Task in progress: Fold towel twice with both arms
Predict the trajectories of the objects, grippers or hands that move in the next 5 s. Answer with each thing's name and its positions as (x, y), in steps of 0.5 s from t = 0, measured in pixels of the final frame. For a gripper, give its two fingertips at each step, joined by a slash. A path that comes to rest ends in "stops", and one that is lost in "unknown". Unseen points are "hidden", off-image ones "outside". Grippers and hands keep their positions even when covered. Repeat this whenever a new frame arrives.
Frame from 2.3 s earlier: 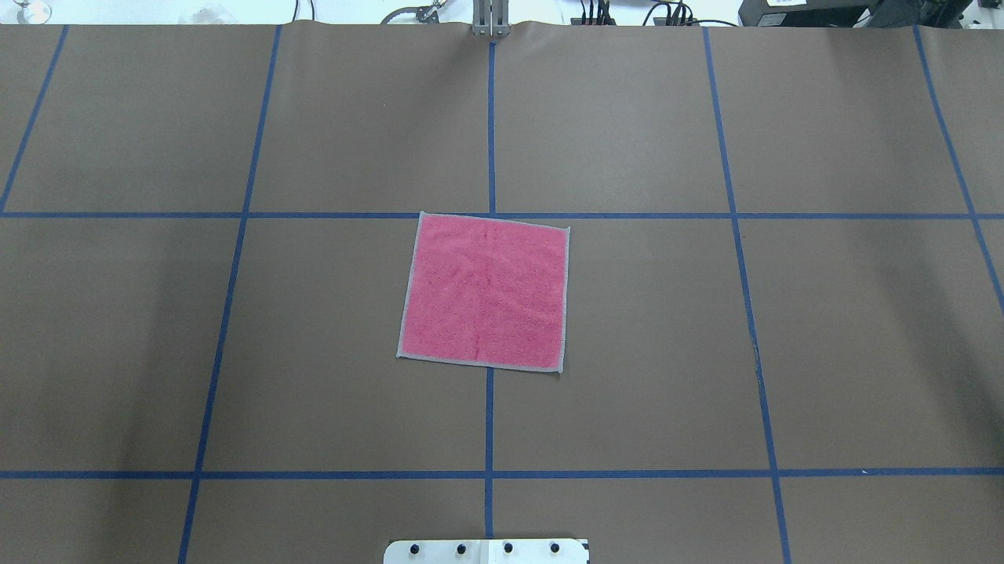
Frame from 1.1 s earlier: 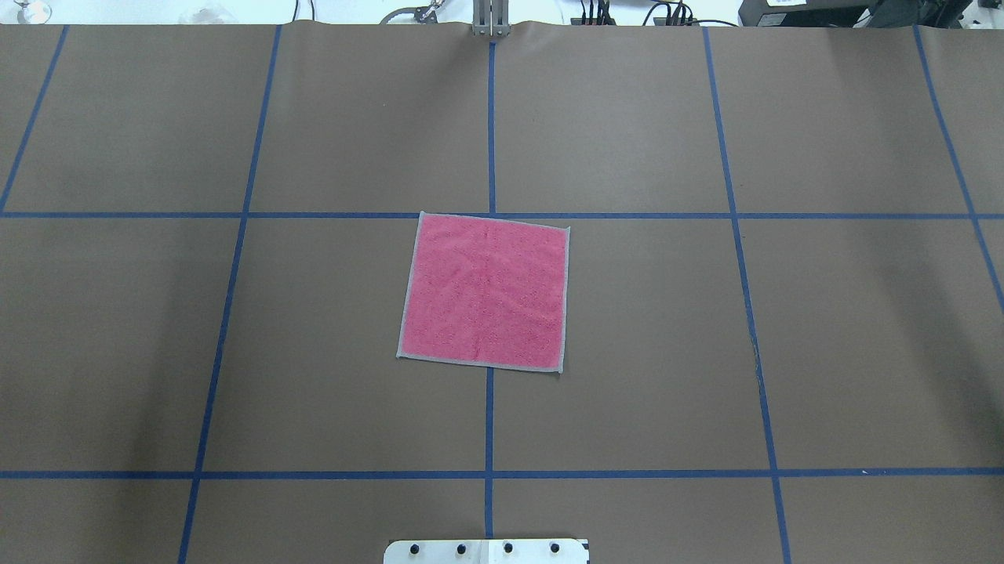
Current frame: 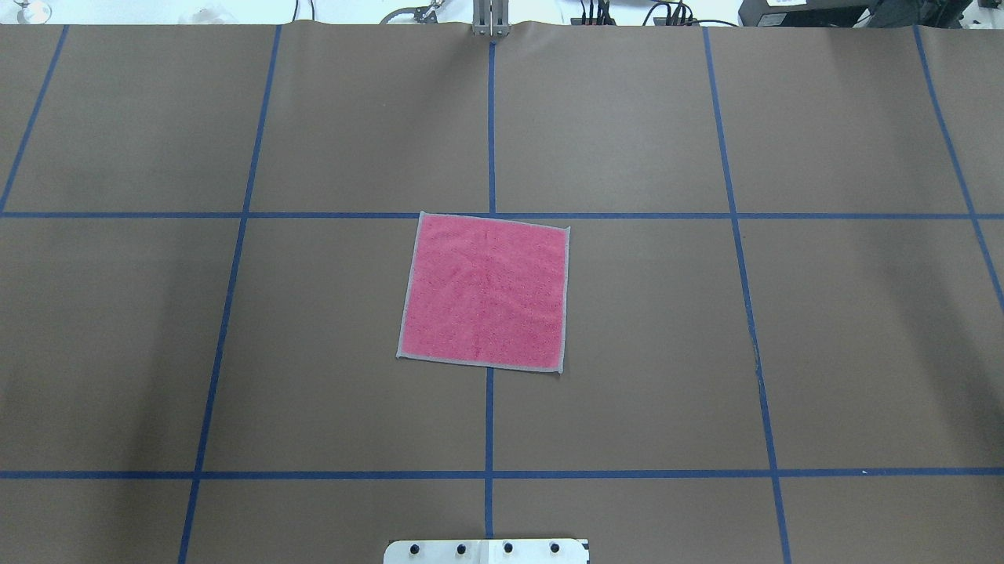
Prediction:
robot's left gripper: outside outside (20, 231)/(78, 214) (138, 236)/(194, 212) (207, 249)/(263, 221) (221, 258)/(276, 229) (226, 256)/(281, 228) stops
robot's right gripper: outside outside (927, 246)/(985, 245) (760, 244)/(816, 258) (599, 279)/(653, 306) (536, 301)/(584, 338) (533, 325)/(574, 363) (535, 337)/(570, 372) (537, 348)/(567, 379) (545, 357)/(558, 371) (551, 359)/(556, 365)

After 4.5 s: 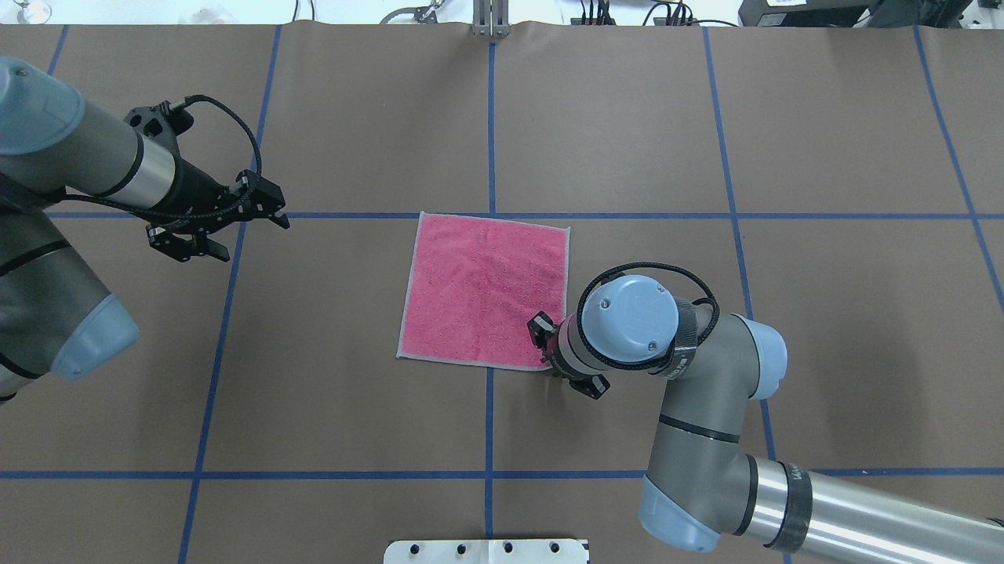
pink and grey towel: (486, 291) (487, 292) (488, 293) (490, 295) (493, 298) (495, 300) (502, 304) stops
robot's left gripper: (230, 255)/(285, 225) (230, 255)/(285, 225) (230, 255)/(285, 226) (229, 255)/(284, 226) (231, 257)/(286, 226) (272, 266)/(324, 234) (346, 298)/(399, 265) (391, 355)/(436, 325) (410, 365)/(442, 343) (407, 371)/(459, 337) (414, 382)/(465, 349)
robot's right gripper: (546, 358)/(558, 371) (551, 359)/(556, 364) (550, 355)/(559, 364) (549, 352)/(562, 366) (553, 365)/(555, 368) (562, 371)/(563, 371) (577, 365)/(578, 366) stops

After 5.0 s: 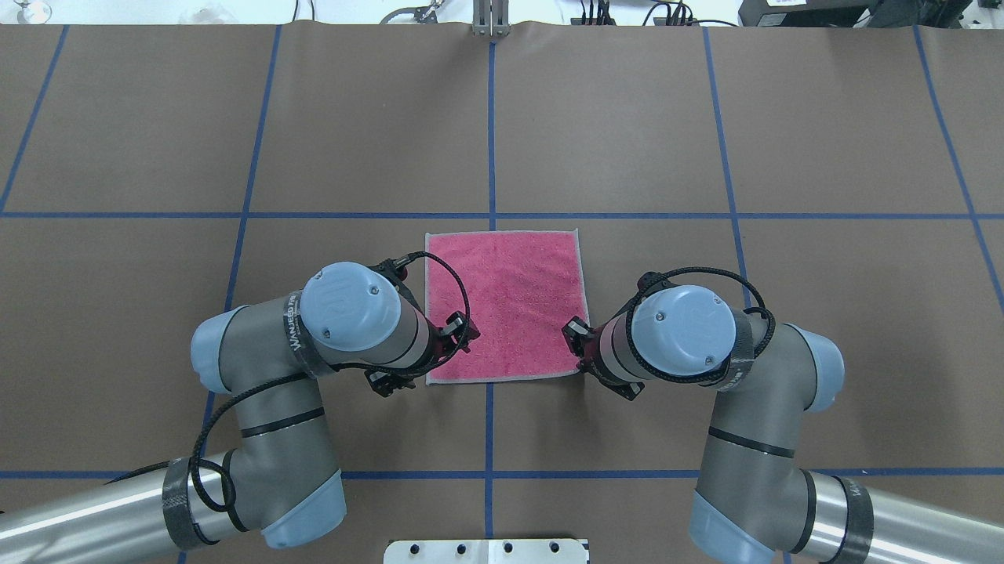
robot's left gripper: (414, 380)/(465, 348) (416, 388)/(455, 362) (418, 391)/(447, 371) (425, 387)/(440, 377) (433, 381)/(433, 381) (439, 378)/(439, 378) (434, 383)/(434, 383) (433, 387)/(433, 387) (441, 334)/(442, 334) (435, 282)/(435, 282) (432, 268)/(432, 268)
robot's right gripper: (583, 364)/(584, 365) (583, 365)/(584, 365) (583, 365)/(584, 366) (583, 364)/(584, 365) (583, 364)/(584, 365) (583, 363)/(584, 364) (588, 366)/(588, 367) (582, 373)/(583, 374) (585, 344)/(586, 344) (578, 302)/(579, 303) (572, 276)/(573, 277)

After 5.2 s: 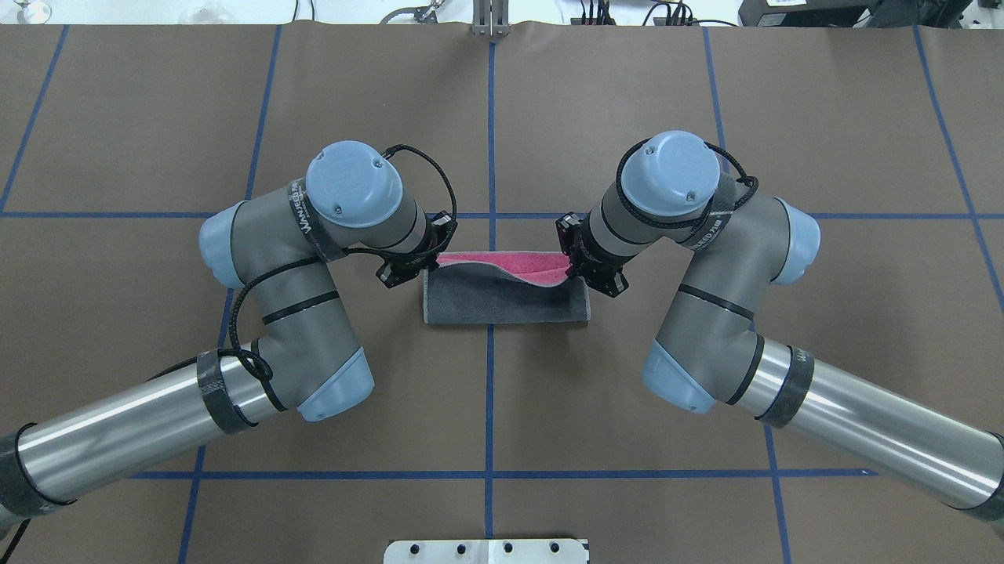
robot's left gripper: (433, 265)/(433, 265) (431, 265)/(431, 265) (433, 264)/(433, 264) (432, 265)/(435, 263) (423, 265)/(455, 236) (426, 260)/(459, 228) (425, 260)/(459, 228) (424, 261)/(459, 227) (422, 263)/(457, 230) (420, 264)/(455, 231) (415, 267)/(450, 235)
robot's right gripper: (573, 273)/(573, 274) (570, 272)/(571, 272) (569, 268)/(570, 269) (562, 252)/(572, 265) (557, 240)/(579, 270) (571, 274)/(587, 305) (563, 302)/(574, 330) (563, 308)/(571, 331) (566, 313)/(570, 327) (567, 316)/(568, 321) (568, 316)/(568, 316)

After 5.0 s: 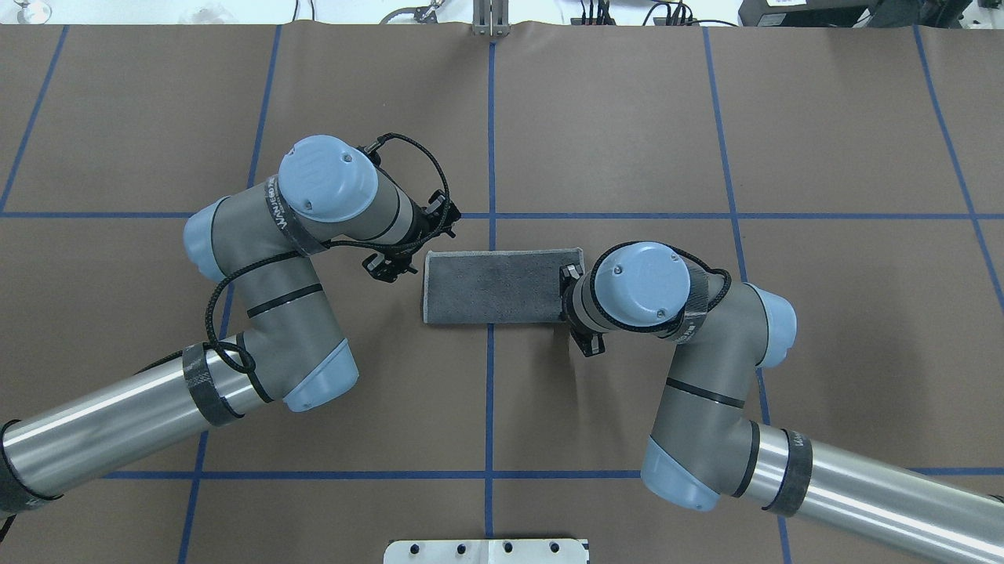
pink and grey towel: (505, 287) (505, 287) (505, 287) (505, 287) (503, 290) (501, 296) (500, 334) (500, 368) stops
robot's left gripper: (415, 267)/(450, 235) (415, 268)/(450, 235) (415, 268)/(450, 235) (415, 269)/(450, 236) (415, 269)/(450, 236) (417, 268)/(452, 235) (424, 267)/(459, 233) (428, 271)/(464, 237) (421, 293)/(458, 260) (418, 343)/(450, 317) (417, 360)/(444, 340)
robot's right gripper: (568, 316)/(568, 316) (565, 315)/(565, 315) (567, 303)/(571, 319) (568, 302)/(574, 323) (570, 315)/(571, 318) (561, 328)/(562, 328) (537, 396)/(537, 396) (511, 432)/(523, 458) (541, 340)/(567, 398) (580, 270)/(608, 324) (584, 265)/(612, 319)

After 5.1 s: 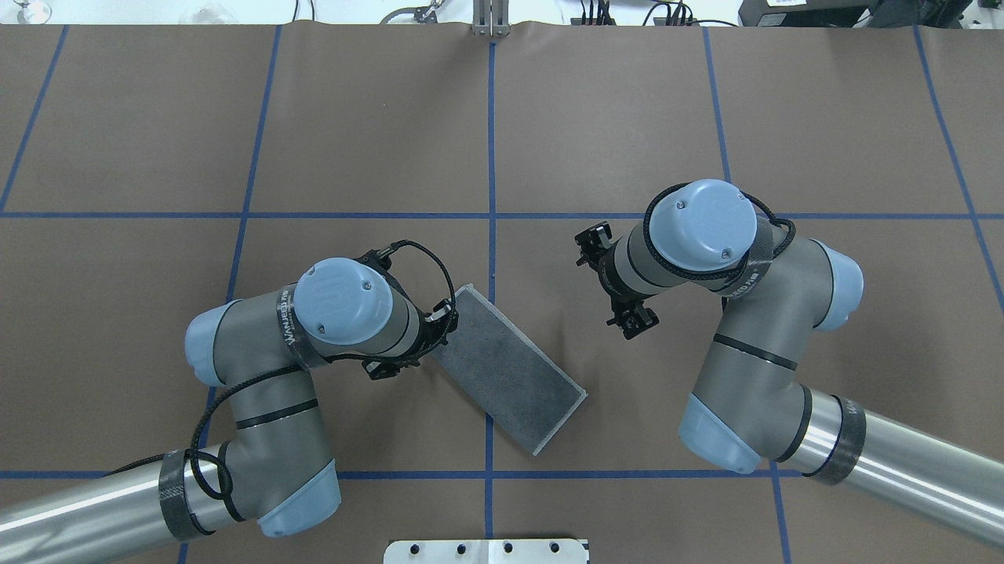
pink and grey towel: (500, 368) (500, 368) (501, 368) (502, 367) (489, 335) (478, 294) (473, 284) stops
robot's left gripper: (418, 361)/(443, 341) (420, 360)/(441, 345) (429, 353)/(432, 351) (433, 344)/(433, 344) (441, 285)/(441, 284) (455, 234)/(455, 233) (451, 201)/(462, 194) (429, 225)/(471, 194) (404, 302)/(447, 262) (417, 354)/(450, 319) (432, 367)/(452, 347)
robot's right gripper: (584, 265)/(612, 319) (584, 264)/(612, 318) (585, 264)/(612, 318) (586, 261)/(614, 315) (598, 246)/(625, 301) (605, 238)/(631, 293) (607, 238)/(633, 292) (610, 228)/(636, 283) (616, 211)/(648, 263) (634, 203)/(676, 249) (635, 202)/(677, 248)

